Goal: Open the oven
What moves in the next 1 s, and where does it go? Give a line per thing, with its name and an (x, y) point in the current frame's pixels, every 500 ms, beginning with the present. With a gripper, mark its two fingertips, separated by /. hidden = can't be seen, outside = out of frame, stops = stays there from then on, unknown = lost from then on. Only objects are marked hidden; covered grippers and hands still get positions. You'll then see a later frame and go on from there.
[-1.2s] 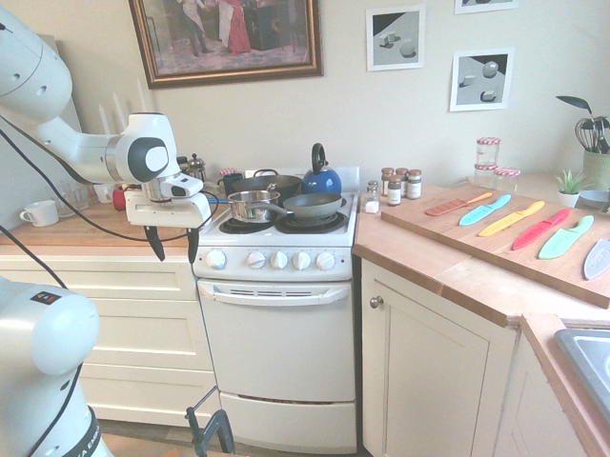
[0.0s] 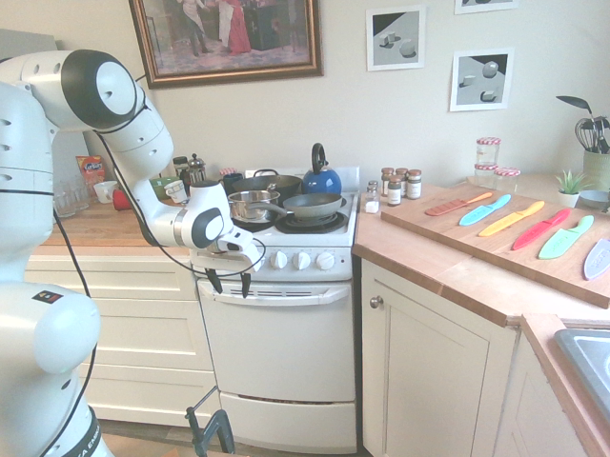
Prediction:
robot gripper: (220, 293)/(245, 298) (230, 289)/(254, 291) (238, 303)/(265, 305)

